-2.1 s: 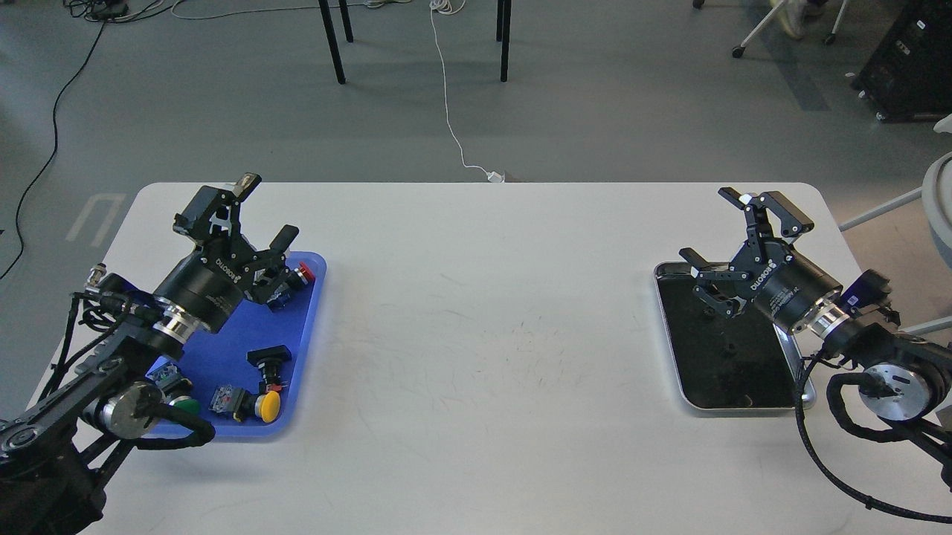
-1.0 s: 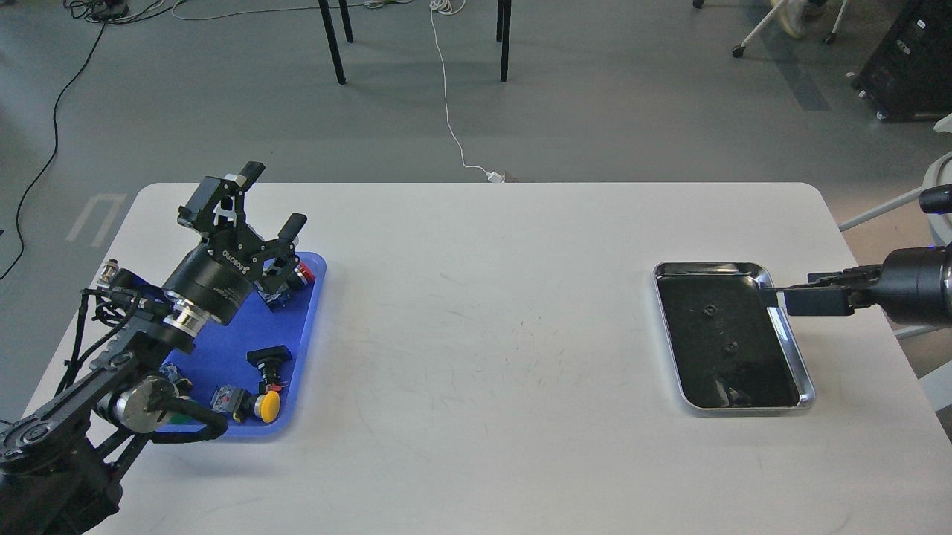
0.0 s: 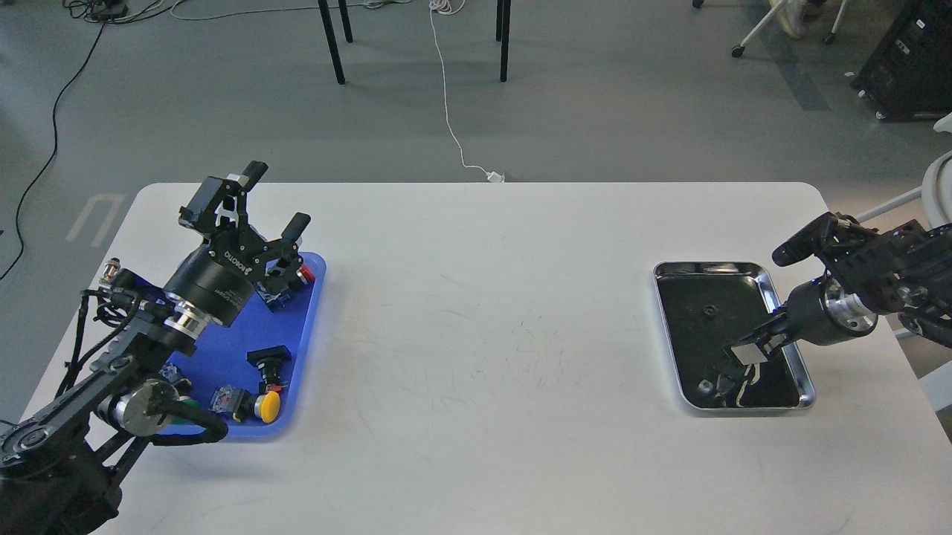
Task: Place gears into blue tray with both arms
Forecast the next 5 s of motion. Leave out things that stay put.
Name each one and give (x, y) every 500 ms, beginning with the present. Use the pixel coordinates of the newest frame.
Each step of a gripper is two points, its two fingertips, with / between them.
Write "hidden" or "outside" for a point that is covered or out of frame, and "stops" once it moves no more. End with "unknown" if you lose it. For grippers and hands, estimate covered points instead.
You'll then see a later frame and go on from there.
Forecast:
small black gear: (730, 346) (730, 346) hidden hidden hidden (543, 315) (487, 368) (486, 371) (486, 372) (486, 372) hidden
robot's left gripper: (259, 167)/(302, 214) (259, 167)/(302, 214) (258, 166)/(301, 213) (257, 166)/(300, 213) (253, 166)/(296, 213) (236, 159)/(280, 207) (209, 165)/(254, 213) (207, 165)/(252, 213) (211, 166)/(256, 214) (343, 194)/(347, 227) (508, 359)/(482, 309)
robot's right gripper: (729, 352)/(756, 329) (716, 355)/(739, 334) (718, 360)/(730, 349) (720, 356)/(730, 348) (694, 313)/(704, 304) (548, 316)/(556, 306) (488, 370)/(495, 358) (479, 386)/(498, 353) (523, 271)/(561, 253) (643, 167)/(631, 219) (756, 194)/(715, 248)

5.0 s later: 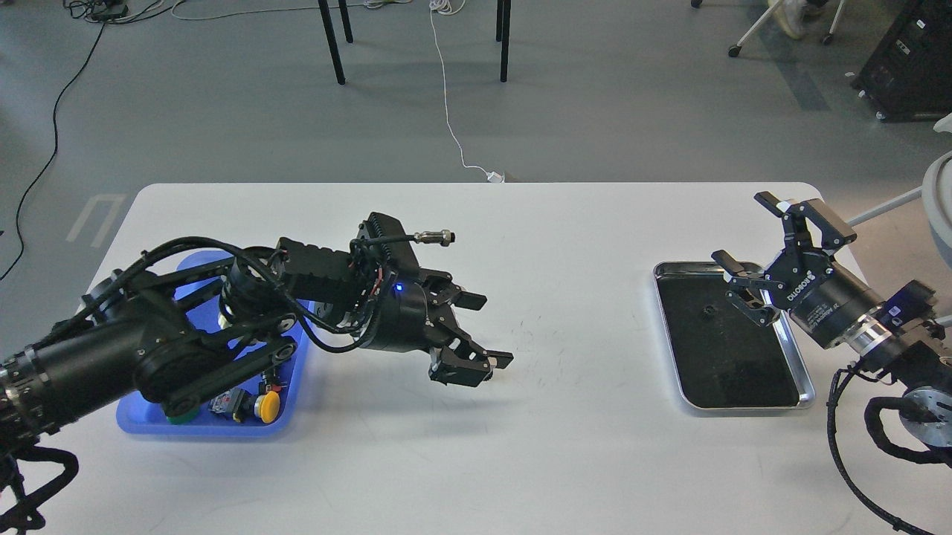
small black gear: hidden hidden (486, 372) (485, 368) (478, 343) hidden hidden hidden (205, 330) stops
robot's left gripper: (509, 359)/(483, 308) (532, 391)/(515, 345) (509, 388)/(495, 352) (496, 378)/(492, 368) (475, 324)/(472, 316) (272, 279)/(266, 272) (223, 323)/(213, 316) (225, 331)/(189, 305) (329, 139)/(308, 160) (306, 74)/(332, 130) (277, 104)/(312, 159)
robot's right gripper: (757, 195)/(716, 249) (771, 194)/(728, 247) (769, 190)/(727, 244) (769, 188)/(726, 243) (768, 187)/(725, 242) (749, 189)/(708, 243) (746, 188)/(704, 242) (748, 187)/(706, 241) (716, 188)/(694, 240) (682, 242)/(723, 236) (692, 289)/(733, 259)

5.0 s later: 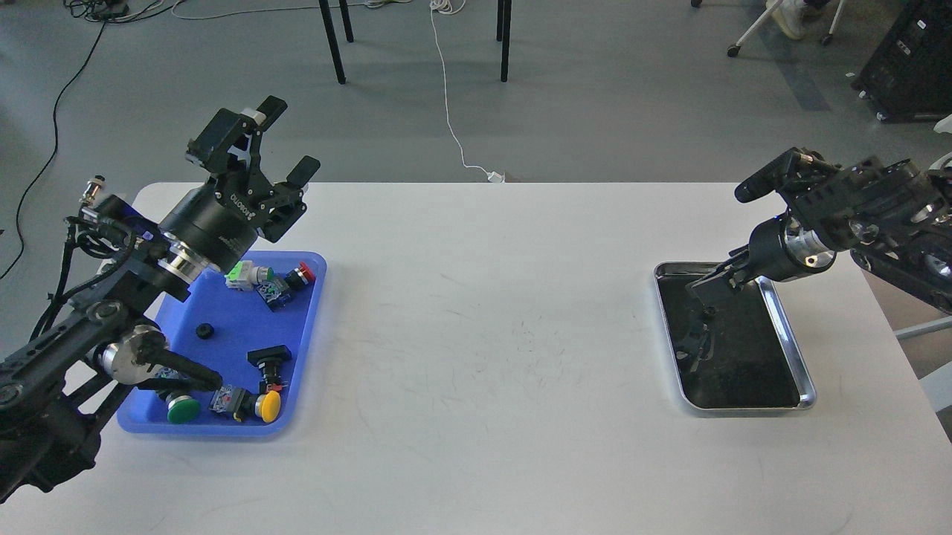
small black gear: (710, 311) hidden hidden hidden (710, 311) (681, 299) (580, 282) (480, 353) (472, 382) stops
robot's left gripper: (277, 103)/(312, 159) (272, 102)/(307, 157) (270, 103)/(305, 158) (270, 103)/(305, 158) (270, 103)/(305, 158) (270, 102)/(305, 157) (266, 97)/(302, 153) (251, 90)/(289, 146) (243, 86)/(282, 142) (244, 89)/(283, 145) (276, 104)/(304, 155)
robot's right gripper: (693, 291)/(733, 261) (684, 310)/(716, 284) (688, 313)/(718, 289) (696, 323)/(722, 301) (710, 319)/(718, 312) (707, 288)/(716, 280) (577, 279)/(584, 269) (469, 362)/(475, 350) (472, 387)/(480, 369) (477, 357)/(505, 316) (556, 159)/(568, 201)

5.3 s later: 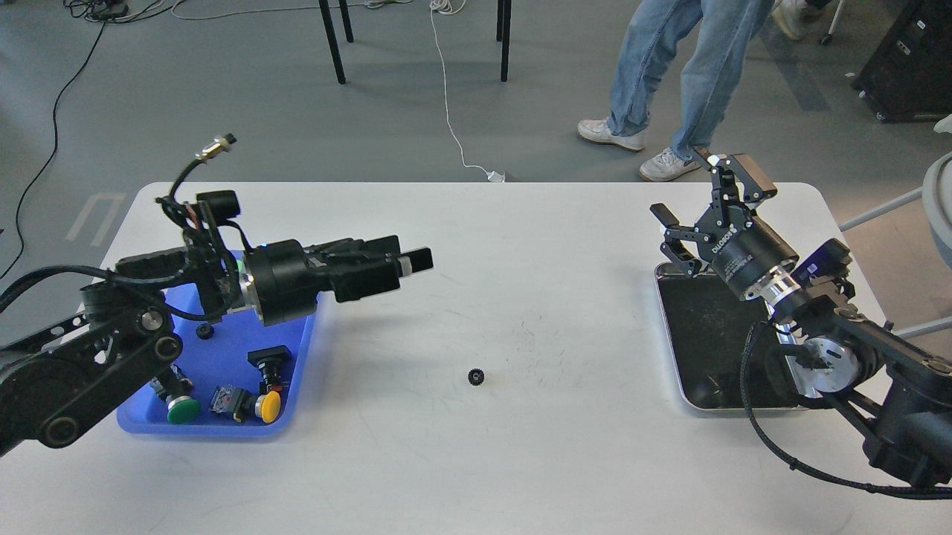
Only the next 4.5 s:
small black gear: (476, 377) (476, 377) (476, 377) (475, 372) (463, 330) (317, 309) (252, 313) (254, 323) stops
robot's left gripper: (425, 250)/(397, 243) (476, 387)/(460, 336) (482, 398)/(469, 359) (482, 383)/(477, 370) (483, 351)/(481, 345) (304, 292)/(300, 286) (248, 315)/(242, 309) (260, 332)/(247, 317) (287, 277)/(250, 244) (344, 143)/(344, 183)
robot's right gripper: (692, 150)/(655, 202) (747, 182)/(700, 231) (757, 181)/(710, 230) (758, 180)/(711, 229) (756, 181)/(710, 230) (749, 183)/(703, 233) (748, 183)/(702, 233) (749, 182)/(704, 231) (747, 179)/(702, 229) (744, 175)/(698, 224)

